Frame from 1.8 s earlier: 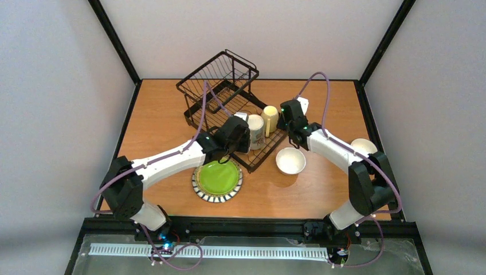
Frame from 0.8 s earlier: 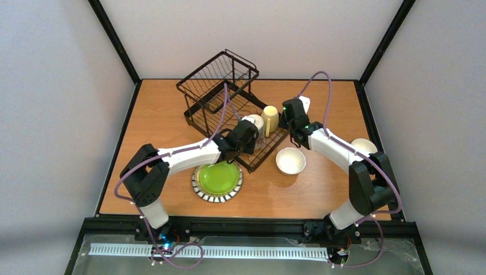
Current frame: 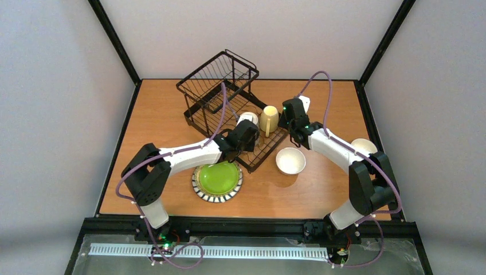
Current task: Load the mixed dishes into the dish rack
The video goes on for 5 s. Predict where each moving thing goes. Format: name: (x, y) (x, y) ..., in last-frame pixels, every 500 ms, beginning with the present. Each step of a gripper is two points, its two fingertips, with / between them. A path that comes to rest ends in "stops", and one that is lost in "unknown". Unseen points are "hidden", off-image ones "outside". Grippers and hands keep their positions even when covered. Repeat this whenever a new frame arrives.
white patterned mug: (250, 128) (242, 126) (241, 120) (231, 119) (223, 119) (219, 117) (218, 115) stops
left gripper: (248, 141)/(253, 136) (242, 138)/(248, 134) (240, 133)/(246, 129) (233, 131)/(239, 126) (226, 130)/(232, 125) (223, 128)/(229, 123) (221, 126)/(227, 121) stops

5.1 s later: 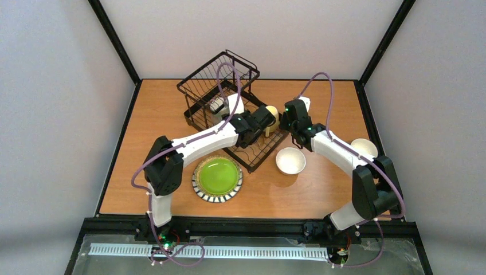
left gripper: (222, 123)/(229, 117) (217, 128)/(225, 122) (214, 131)/(223, 126) (216, 132)/(226, 128) (219, 128)/(229, 125) (217, 123)/(228, 119) (221, 121)/(231, 113) (228, 124)/(238, 116) stops
right gripper: (279, 126)/(283, 118) (282, 126)/(285, 118) (289, 122)/(292, 115) (291, 122)/(294, 115) (292, 122)/(295, 114) (293, 122)/(296, 114) (299, 119)/(303, 112) stops

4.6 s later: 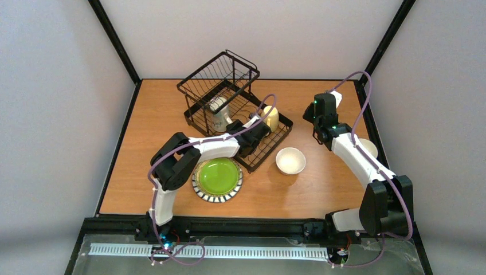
white patterned mug: (220, 113) (220, 113) (220, 113) (219, 113) (218, 112) (215, 110) (213, 107) stops
left gripper: (226, 128)/(236, 120) (227, 124)/(237, 117) (227, 121)/(238, 114) (225, 118)/(236, 111) (223, 115)/(235, 109) (220, 112)/(231, 106) (218, 111)/(229, 104) (222, 111)/(233, 105) (226, 112)/(238, 105) (225, 109)/(236, 103) (222, 106)/(233, 100)

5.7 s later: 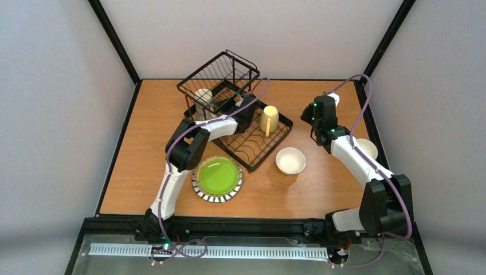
yellow mug: (270, 120) (271, 122) (274, 124) (274, 123) (273, 121) (266, 117) (259, 113) (252, 108) (245, 103) (243, 101) (240, 99)
left gripper: (216, 105)/(227, 98) (226, 104)/(237, 98) (236, 110)/(248, 105) (237, 113)/(248, 108) (236, 117)/(248, 111) (234, 124)/(245, 118) (231, 130)/(242, 124) stops
right gripper: (301, 118)/(305, 111) (301, 119)/(305, 112) (299, 120)/(303, 112) (294, 119)/(298, 110) (289, 118)/(292, 107) (278, 115)/(282, 105) (268, 113)/(271, 103) (259, 109)/(261, 100) (251, 106)/(254, 96) (249, 105)/(251, 95) (245, 105)/(247, 95)

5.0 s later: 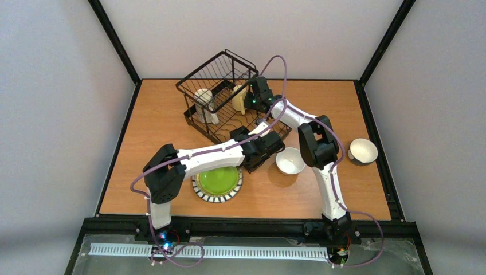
yellow mug: (240, 99) (240, 99) (240, 99) (240, 99) (240, 99) (240, 99) (239, 98) (235, 94) (230, 92) stops
left gripper: (229, 133)/(241, 127) (229, 133)/(241, 127) (235, 128)/(247, 123) (243, 115)/(254, 110) (245, 109)/(256, 103) (248, 102)/(258, 96) (244, 100)/(253, 95) (239, 99)/(248, 93) (233, 96)/(242, 90) (231, 96)/(239, 90) (239, 100)/(248, 94)
right gripper: (245, 105)/(247, 95) (248, 109)/(250, 100) (259, 103)/(263, 93) (283, 101)/(287, 92) (286, 104)/(289, 94) (289, 107)/(292, 96) (289, 107)/(292, 96) (289, 107)/(291, 96) (288, 106)/(291, 96) (288, 107)/(290, 97) (291, 109)/(294, 99)

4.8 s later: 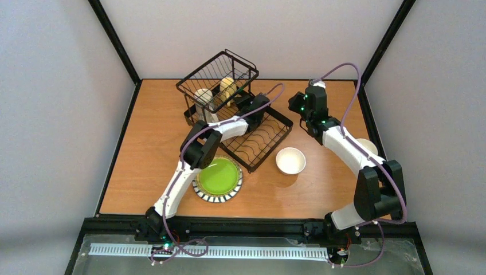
left gripper: (234, 99)/(243, 93) (247, 101)/(256, 96) (248, 106)/(259, 101) (235, 119)/(246, 114) (219, 133)/(230, 128) (198, 149)/(209, 145) (188, 158)/(199, 154) (187, 160)/(198, 156) stops
right gripper: (289, 108)/(291, 98) (295, 110)/(298, 100) (308, 112)/(312, 101) (306, 119)/(311, 109) (304, 126)/(309, 118) (302, 135)/(307, 127) (300, 140)/(305, 131) (299, 145)/(303, 137) (298, 151)/(302, 143) (297, 155)/(301, 146) (296, 157)/(300, 149)

